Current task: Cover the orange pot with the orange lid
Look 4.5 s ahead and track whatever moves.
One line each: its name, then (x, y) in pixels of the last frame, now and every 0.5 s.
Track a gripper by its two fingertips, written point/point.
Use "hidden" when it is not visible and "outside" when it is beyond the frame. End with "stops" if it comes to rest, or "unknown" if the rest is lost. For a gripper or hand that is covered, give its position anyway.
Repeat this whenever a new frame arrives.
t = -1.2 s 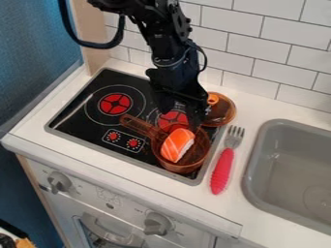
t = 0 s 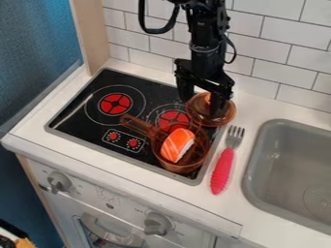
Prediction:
orange transparent lid: (211, 109) (212, 109) (211, 107) (208, 103) (206, 99) (199, 101) (177, 127) (178, 144) (181, 145) (182, 144)
black robot gripper: (186, 101)/(215, 116) (192, 101)/(217, 112) (196, 99)/(217, 107) (194, 95)/(213, 103) (192, 91)/(210, 99) (187, 92)/(203, 100) (166, 117)/(181, 126) (166, 136)/(179, 146) (168, 135)/(185, 145) (165, 129)/(188, 145)

